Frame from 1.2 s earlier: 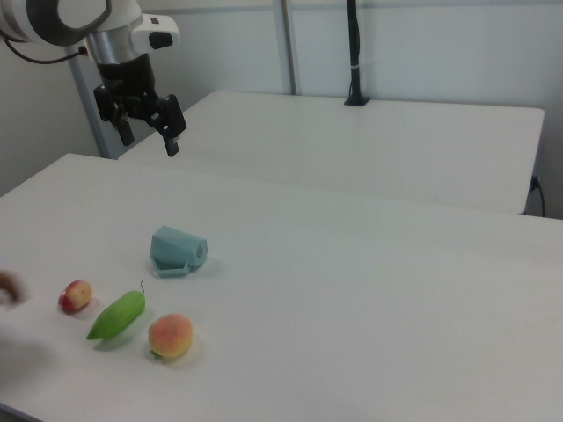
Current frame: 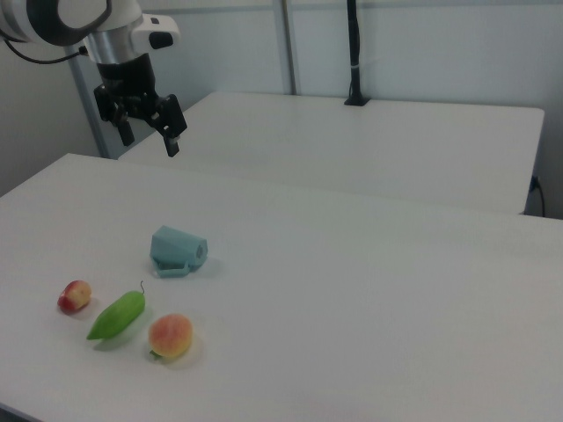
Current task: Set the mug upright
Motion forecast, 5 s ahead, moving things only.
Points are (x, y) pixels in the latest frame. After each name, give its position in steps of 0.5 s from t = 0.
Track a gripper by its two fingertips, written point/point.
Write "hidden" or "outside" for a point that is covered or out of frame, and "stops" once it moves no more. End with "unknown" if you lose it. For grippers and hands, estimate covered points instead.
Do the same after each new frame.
teal mug: (179, 251) (179, 251) (179, 251) (179, 251) (179, 251) (179, 251) (181, 251) (182, 251) (177, 238) (166, 211) (183, 196)
gripper: (161, 157)/(119, 148) (164, 158)/(122, 149) (156, 149)/(115, 144) (132, 164)/(99, 166) (134, 196)/(112, 201) (151, 221)/(134, 228) (168, 241)/(155, 253) (175, 249)/(164, 261) (178, 246)/(175, 249) (165, 217)/(162, 217) (183, 197)/(180, 195)

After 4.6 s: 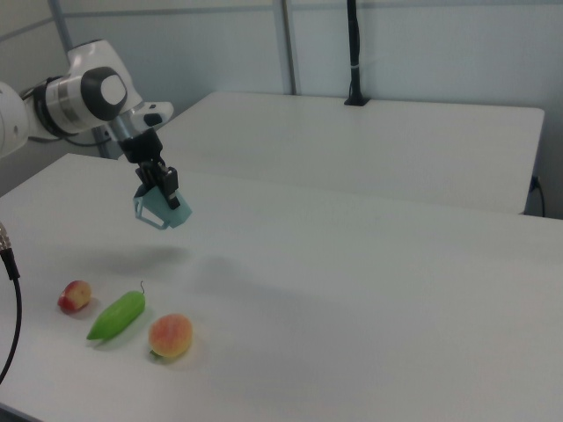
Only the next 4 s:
teal mug: (164, 207) (187, 194) (193, 204) (196, 219) (199, 233) stops
gripper: (164, 211)/(161, 211) (191, 198)/(188, 197) (209, 234)/(206, 233) (205, 245)/(197, 242) (210, 230)/(178, 220) (199, 156)/(165, 145) (134, 144)/(105, 131) (117, 146)/(84, 135) (159, 144)/(117, 136)

